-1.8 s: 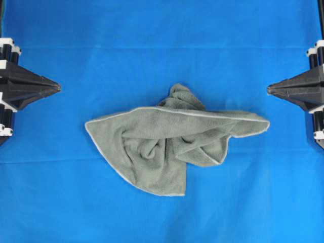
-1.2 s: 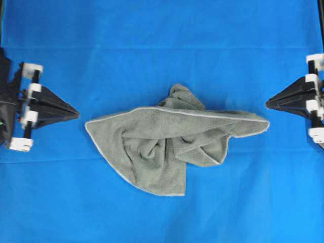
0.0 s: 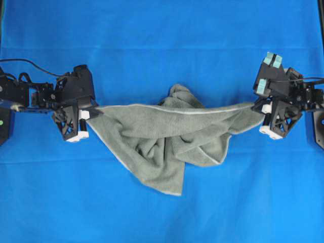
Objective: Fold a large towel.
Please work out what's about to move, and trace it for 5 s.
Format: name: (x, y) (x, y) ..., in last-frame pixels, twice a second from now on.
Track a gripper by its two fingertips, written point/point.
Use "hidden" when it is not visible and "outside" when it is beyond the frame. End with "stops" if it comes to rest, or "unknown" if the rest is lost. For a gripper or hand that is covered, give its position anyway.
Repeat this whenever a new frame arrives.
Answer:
grey-green towel: (172, 135) (172, 114) (174, 72) (172, 23) (163, 51) (165, 72) (170, 86) (174, 87) (178, 92) (180, 95) (179, 97)
robot's left gripper: (103, 111)/(103, 114) (96, 92)/(96, 96) outside/(80, 1) outside outside outside (54, 9)/(56, 11) outside (84, 62)/(85, 66) (98, 122)/(99, 126) (98, 125)/(101, 148)
robot's right gripper: (251, 113)/(254, 105) (262, 93)/(264, 83) outside outside outside outside (289, 2)/outside outside (279, 53)/(286, 45) (267, 118)/(271, 111) (257, 145)/(267, 117)

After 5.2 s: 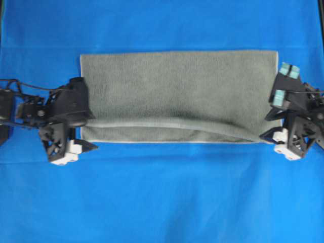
grey-green towel: (179, 97) (180, 97) (180, 97) (180, 97) (180, 97) (179, 96) (177, 96) (185, 98) (224, 101) (249, 104) (211, 109)
robot's left gripper: (97, 120)/(98, 150) (92, 68)/(98, 98) (101, 48)/(108, 74) (104, 62)/(105, 66) (94, 52)/(95, 56) (73, 54)/(74, 59) (106, 119)/(105, 125) (176, 184)/(174, 191) (251, 208)/(249, 214) (269, 212)/(267, 218) (163, 194)/(162, 200)
robot's right gripper: (259, 143)/(267, 115) (262, 76)/(281, 52) (255, 62)/(273, 39) (261, 58)/(267, 51) (262, 47)/(268, 39) (273, 54)/(279, 45) outside outside outside outside outside

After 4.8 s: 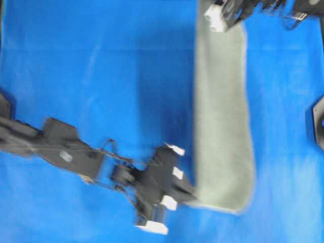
grey-green towel: (224, 109) (190, 109) (181, 111) (175, 115) (175, 114) (175, 114) (174, 99) (175, 80) (174, 105) (174, 116) (174, 121)
robot's left gripper: (200, 200)/(199, 206) (158, 188)/(157, 193) (165, 168)/(160, 203) (133, 100)/(130, 137) (129, 20)/(142, 46) (139, 22)/(150, 39) (145, 20)/(147, 23) outside (134, 59)/(135, 64) (133, 128)/(133, 133) (138, 136)/(137, 151)
robot's right gripper: outside (164, 1)/outside (156, 15)/outside (187, 25)/outside (217, 36)/(234, 12) (210, 39)/(225, 19) (213, 27)/(218, 20) outside (228, 53)/(233, 42) (224, 122)/(226, 112) (218, 139)/(219, 129)

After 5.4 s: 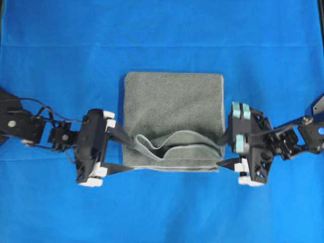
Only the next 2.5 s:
robot's left gripper: (136, 145)/(132, 171) (116, 148)/(107, 179) (62, 101)/(54, 133) (36, 83)/(32, 113) (40, 83)/(39, 111) (40, 82)/(39, 111)
robot's right gripper: (219, 171)/(218, 141) (229, 166)/(228, 132) (286, 112)/(288, 73) (297, 99)/(302, 64) (283, 100)/(291, 70) (283, 100)/(291, 70)

